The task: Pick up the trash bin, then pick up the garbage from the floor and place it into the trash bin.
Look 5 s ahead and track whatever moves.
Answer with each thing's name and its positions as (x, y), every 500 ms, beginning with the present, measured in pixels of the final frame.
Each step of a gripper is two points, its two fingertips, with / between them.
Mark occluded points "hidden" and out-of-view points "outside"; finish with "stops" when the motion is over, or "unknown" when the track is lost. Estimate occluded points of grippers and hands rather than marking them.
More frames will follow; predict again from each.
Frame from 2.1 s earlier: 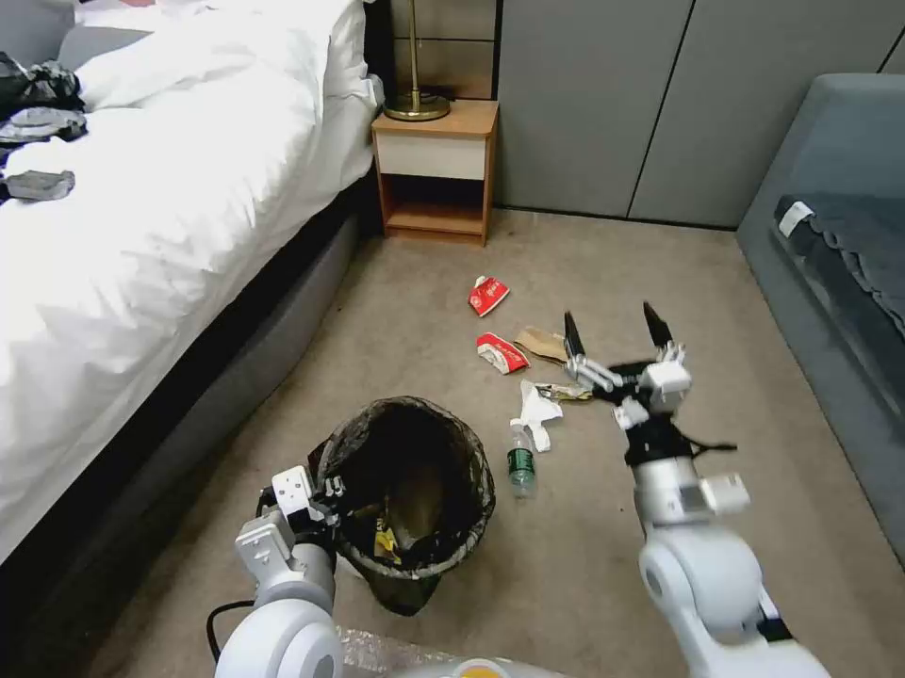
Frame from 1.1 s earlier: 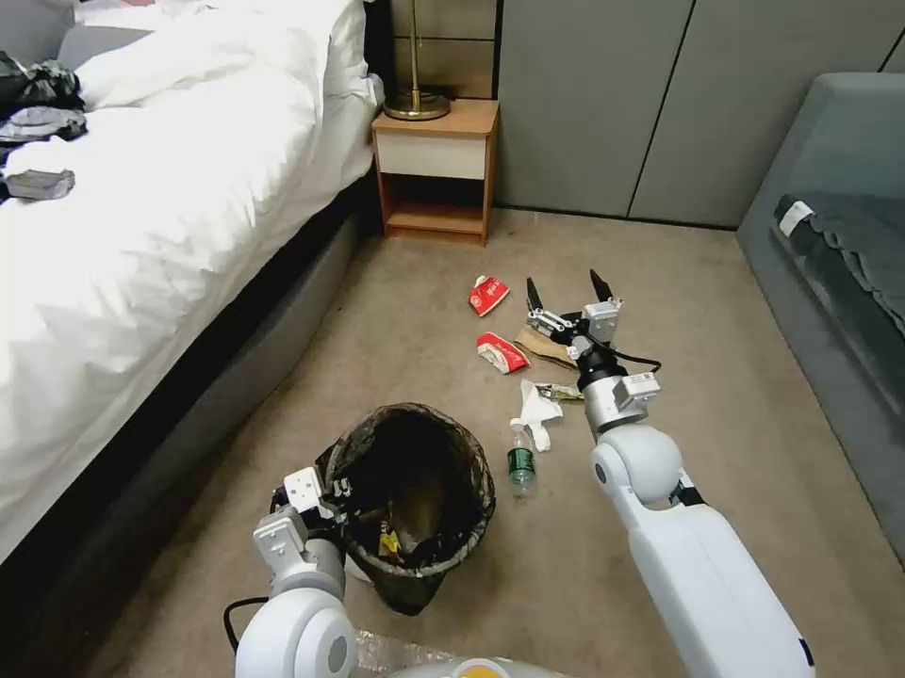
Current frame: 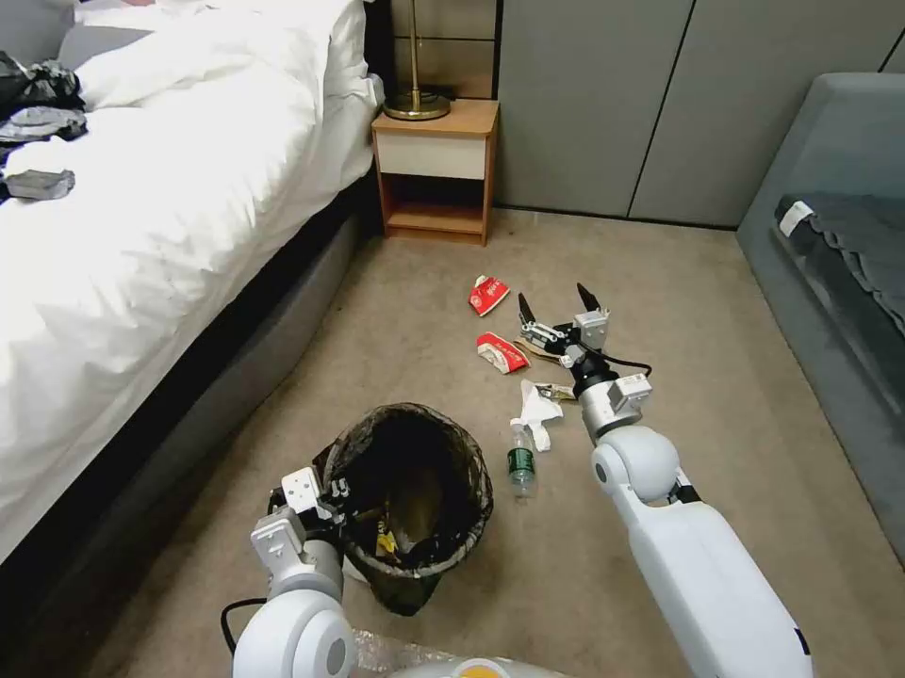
plastic bottle with green label: (520, 460) (520, 460) (520, 460) (520, 460) (520, 460) (520, 460) (521, 460) (527, 458) (533, 452) (538, 446) (506, 371)
robot's right gripper: (578, 286)/(522, 296) (578, 285)/(522, 296) (578, 286)/(522, 296) (557, 308)/(505, 319) (513, 370)/(469, 386) (530, 407)/(487, 423) (553, 423)/(511, 436) (552, 443)/(511, 452) (538, 454)/(519, 458) (539, 447)/(531, 448) (516, 362)/(507, 363)

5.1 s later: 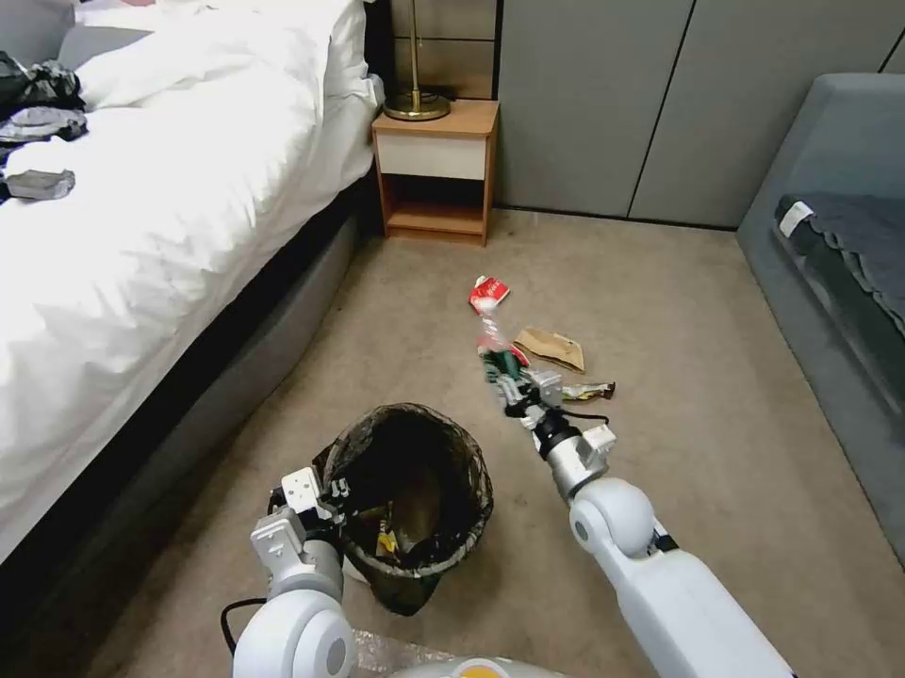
plastic bottle with green label: (498, 353) (409, 460) (412, 483) (403, 501) (406, 505) stops
white tissue: (539, 414) (539, 414) (539, 414) (539, 414) (539, 414) (539, 414) (539, 414) (539, 414) (539, 417) (547, 467) (549, 484)
gold and silver foil wrapper: (575, 391) (575, 391) (575, 391) (575, 391) (575, 391) (575, 391) (575, 391) (575, 391) (577, 395) (587, 441) (590, 456)
crushed red paper cup: (502, 353) (502, 353) (502, 353) (502, 353) (502, 353) (502, 353) (502, 353) (502, 353) (502, 356) (506, 394) (508, 407)
robot's right gripper: (492, 348)/(482, 352) (411, 470)/(402, 481) (416, 484)/(407, 494) (429, 462)/(394, 500) (438, 441)/(388, 495) (530, 319)/(453, 360) (630, 376)/(554, 383) (660, 400)/(586, 400) (651, 398)/(578, 400) (637, 395)/(565, 400) (630, 378)/(556, 390)

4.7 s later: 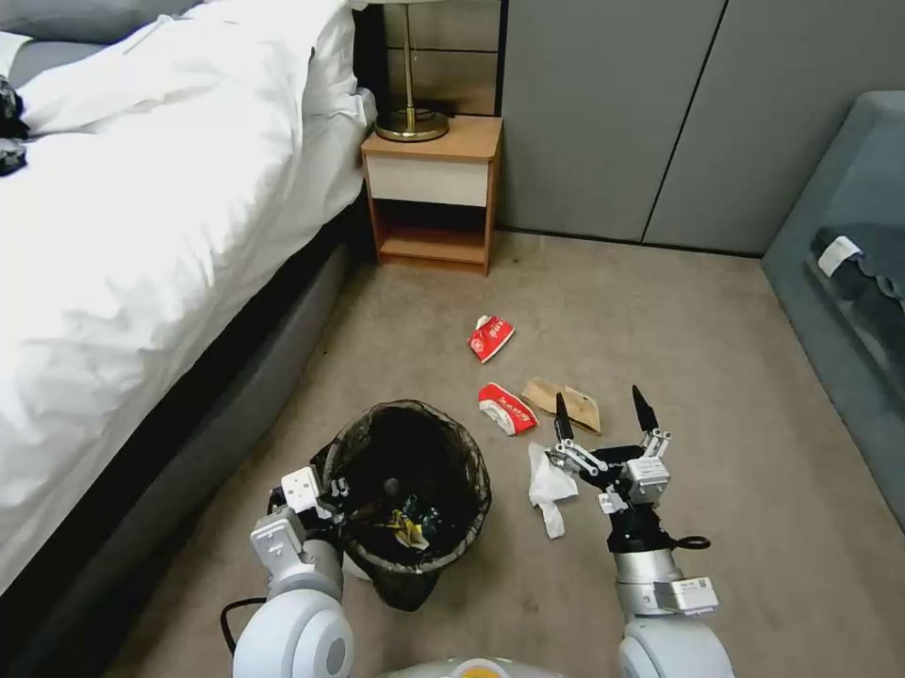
white tissue: (550, 487) (549, 483) (549, 482) (549, 482) (549, 482) (549, 482) (551, 477) (552, 472) (549, 449) (510, 375) (444, 420)
robot's right gripper: (633, 389)/(560, 397) (620, 368)/(548, 381) (570, 379)/(513, 388) (559, 439)/(511, 446) (578, 462)/(532, 468) (578, 487)/(537, 491) (563, 482)/(545, 484) (551, 473)/(551, 473) (543, 436)/(543, 436) (500, 359)/(500, 359) (429, 433)/(428, 433)

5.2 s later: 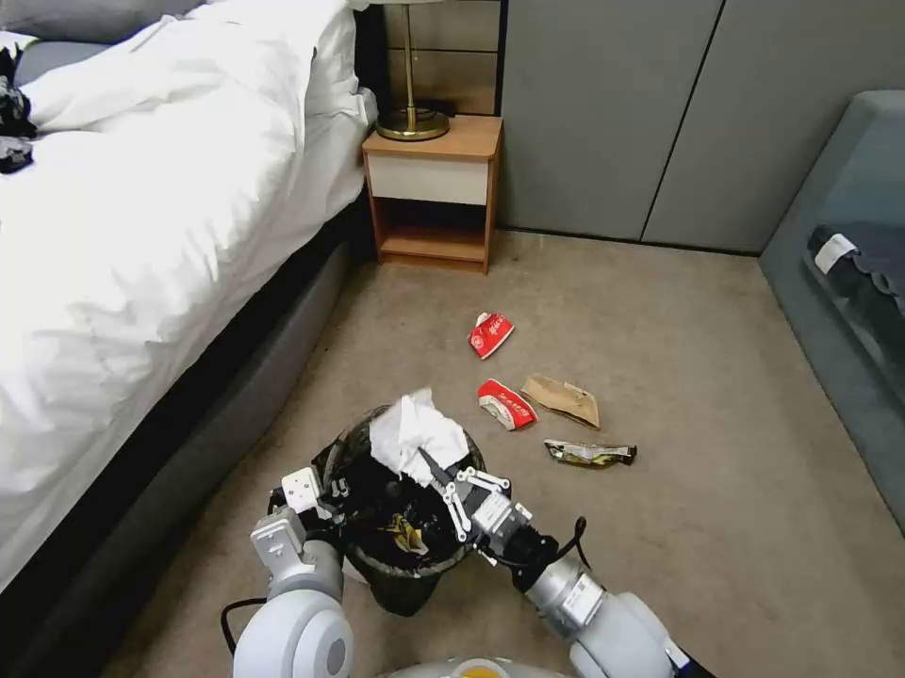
white tissue: (417, 438) (413, 452) (409, 466) (406, 477) stops
gold and silver foil wrapper: (590, 453) (590, 453) (590, 453) (590, 453) (590, 453) (590, 453) (590, 453) (590, 453) (593, 472) (602, 510) (605, 518)
crushed red paper cup: (508, 404) (508, 404) (508, 404) (508, 404) (508, 404) (508, 404) (508, 404) (508, 404) (508, 420) (511, 450) (512, 456)
robot's right gripper: (424, 454)/(424, 455) (434, 467)/(434, 467) (439, 480)/(418, 508) (469, 478)/(429, 537) (475, 390)/(417, 455) (627, 323)/(548, 344) (660, 371)/(585, 380) (674, 382)/(601, 388) (676, 378)/(603, 386) (680, 367)/(605, 381) (623, 393)/(578, 440)

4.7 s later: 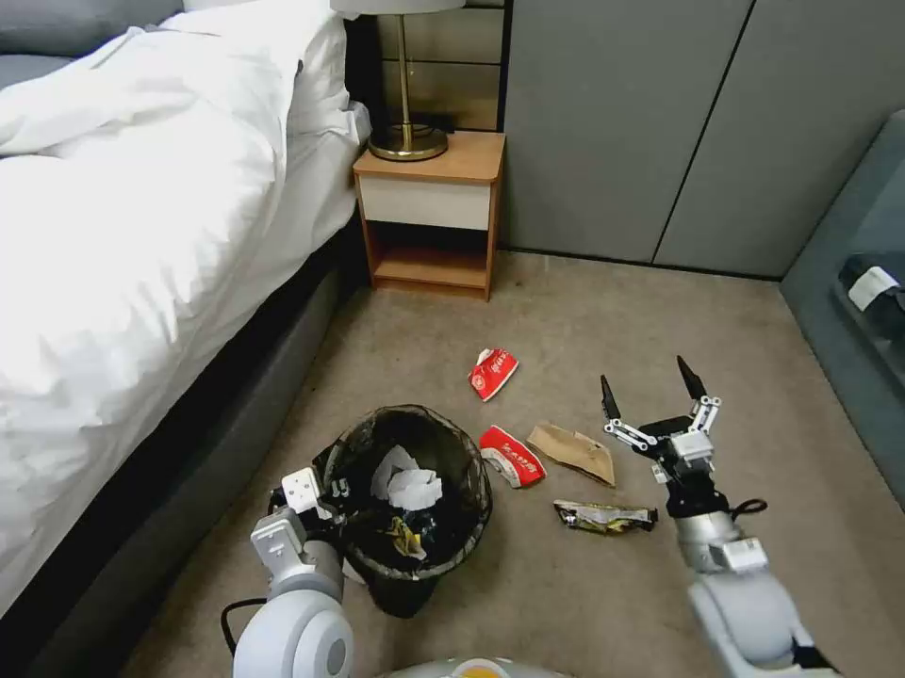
gold and silver foil wrapper: (605, 518) (605, 518) (605, 518) (605, 518) (604, 513) (600, 516) (602, 516) (584, 450) (550, 399) (462, 412) (431, 433)
robot's right gripper: (670, 360)/(600, 383) (608, 441)/(581, 498) (605, 487)/(597, 546) (609, 482)/(597, 533) (606, 484)/(588, 530) (588, 498)/(577, 521) (587, 508)/(587, 509) (584, 480)/(584, 480) (542, 377)/(542, 377) (427, 433)/(427, 433) (395, 447)/(395, 447)

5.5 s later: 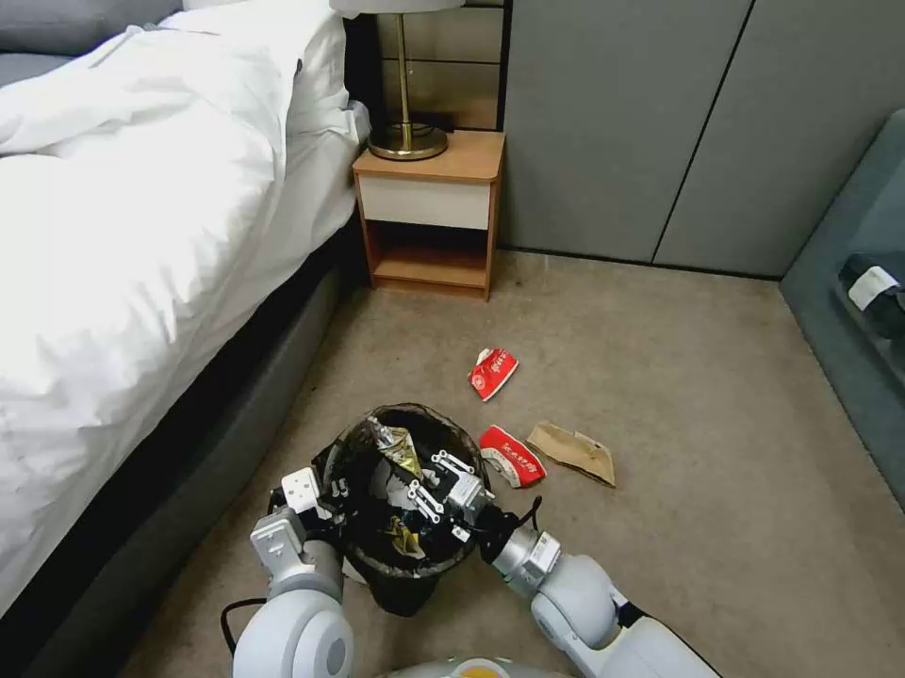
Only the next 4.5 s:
gold and silver foil wrapper: (400, 453) (399, 475) (399, 497) stops
robot's right gripper: (400, 440)/(387, 456) (422, 443)/(383, 492) (448, 397)/(392, 458) (553, 351)/(478, 381) (578, 378)/(507, 403) (594, 318)/(530, 336) (521, 339)/(478, 362) (502, 377)/(468, 404) (517, 404)/(485, 432) (517, 409)/(483, 436)

